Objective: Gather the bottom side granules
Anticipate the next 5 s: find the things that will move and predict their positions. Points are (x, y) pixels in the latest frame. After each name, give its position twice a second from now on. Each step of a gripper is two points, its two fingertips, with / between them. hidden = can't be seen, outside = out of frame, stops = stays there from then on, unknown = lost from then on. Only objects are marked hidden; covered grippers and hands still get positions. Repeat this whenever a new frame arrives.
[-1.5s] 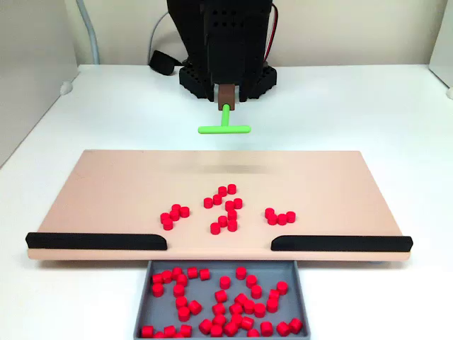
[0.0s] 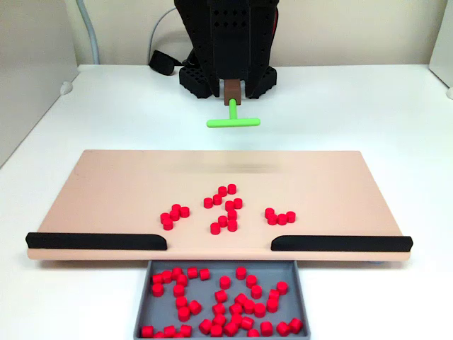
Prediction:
green T-shaped pusher with brown handle: (233, 106) (231, 101) (227, 98) (226, 106) (227, 125) (226, 146) (229, 158) (229, 162) (230, 171) (231, 182) (232, 177)
red granule: (231, 189) (231, 189) (231, 189) (231, 189) (231, 189) (231, 189) (231, 189) (231, 190) (232, 197) (235, 209) (236, 215)
red granule: (222, 191) (222, 191) (222, 191) (222, 191) (222, 191) (222, 191) (222, 191) (222, 192) (222, 196) (222, 210) (222, 215)
red granule: (217, 200) (217, 200) (217, 200) (217, 200) (217, 200) (217, 200) (217, 200) (217, 200) (217, 202) (214, 212) (213, 216)
red granule: (208, 203) (208, 203) (208, 203) (208, 203) (208, 203) (208, 203) (208, 203) (208, 203) (207, 204) (204, 211) (203, 214)
red granule: (238, 203) (238, 203) (238, 203) (238, 203) (238, 203) (238, 203) (238, 203) (238, 203) (239, 205) (243, 212) (245, 215)
red granule: (229, 206) (229, 206) (229, 206) (229, 206) (229, 206) (229, 206) (229, 206) (229, 206) (229, 208) (229, 216) (229, 220)
red granule: (232, 215) (232, 215) (232, 215) (232, 215) (232, 215) (232, 215) (232, 215) (232, 215) (233, 215) (237, 220) (239, 222)
black robot gripper: (217, 95)/(248, 96) (216, 92)/(246, 92) (212, 90)/(242, 90) (212, 96)/(241, 96) (214, 113)/(242, 113) (214, 134)/(241, 134) (216, 146)/(243, 147) (216, 150)/(244, 151) (216, 158)/(244, 159) (217, 169)/(246, 169) (217, 163)/(246, 163)

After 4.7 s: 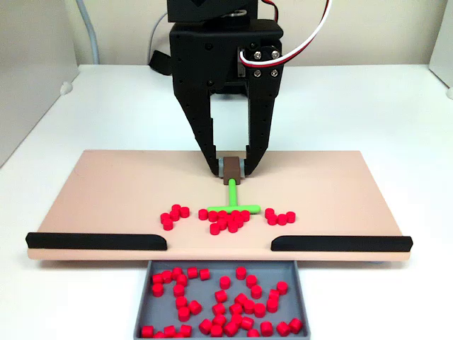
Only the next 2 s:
green T-shaped pusher with brown handle: (232, 187) (231, 171) (227, 119) (226, 114) (225, 114)
black robot gripper: (217, 174)/(246, 174) (217, 156)/(246, 157) (212, 107)/(243, 107) (212, 103)/(243, 103) (210, 103)/(241, 103)

